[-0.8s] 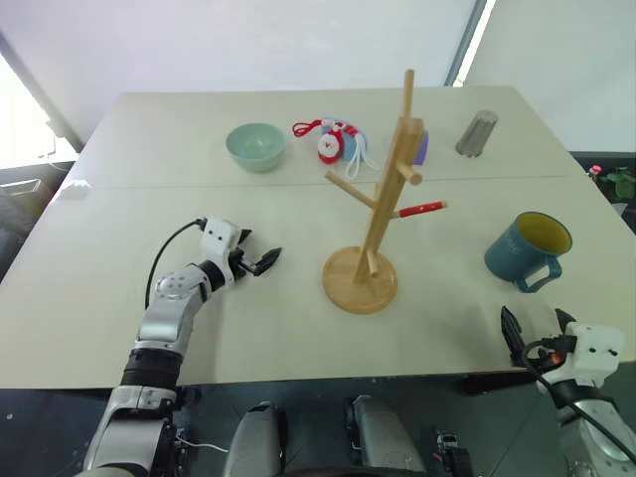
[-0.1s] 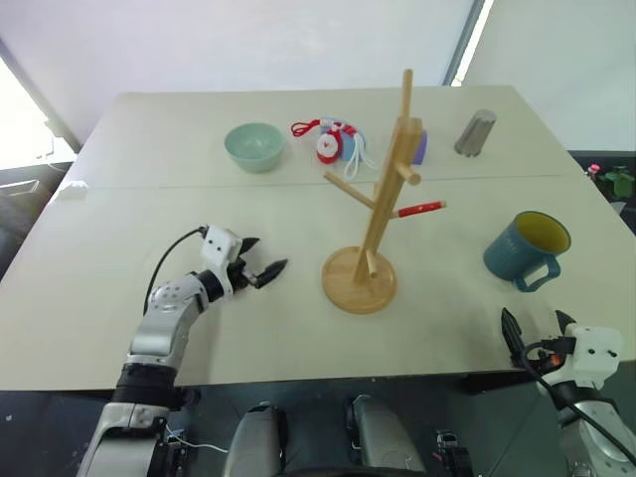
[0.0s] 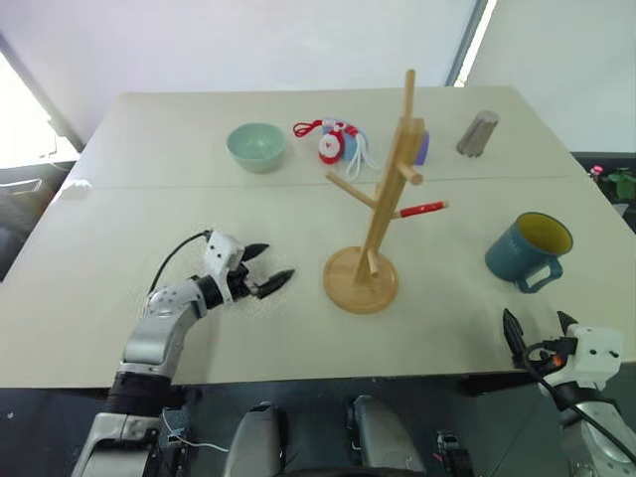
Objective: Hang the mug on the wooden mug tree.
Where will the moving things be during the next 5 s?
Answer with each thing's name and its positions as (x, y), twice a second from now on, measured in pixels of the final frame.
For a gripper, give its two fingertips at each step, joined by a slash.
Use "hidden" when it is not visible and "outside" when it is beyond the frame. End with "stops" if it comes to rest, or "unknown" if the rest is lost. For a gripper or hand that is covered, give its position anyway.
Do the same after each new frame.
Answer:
blue mug with yellow interior: (529, 250) (529, 250) (533, 250) (539, 250) (539, 250) (537, 255) (505, 257) (443, 238) (431, 245) (423, 243) (418, 246)
left gripper: (269, 245)/(295, 269) (313, 275)/(326, 318) (338, 292)/(346, 345) (338, 289)/(349, 341) (339, 286)/(350, 338) (339, 283)/(351, 335) (333, 277)/(346, 327) (319, 260)/(333, 306) (310, 236)/(326, 280) (316, 229)/(330, 277) (279, 227)/(303, 259)
right gripper: (506, 309)/(558, 311) (516, 289)/(540, 291) (536, 280)/(543, 281) (558, 285)/(572, 286) (557, 281)/(580, 283) (560, 272)/(574, 273) (531, 254)/(539, 250) (466, 205)/(472, 198) (446, 206)/(450, 199) (429, 207)/(432, 201) (448, 223)/(469, 212)

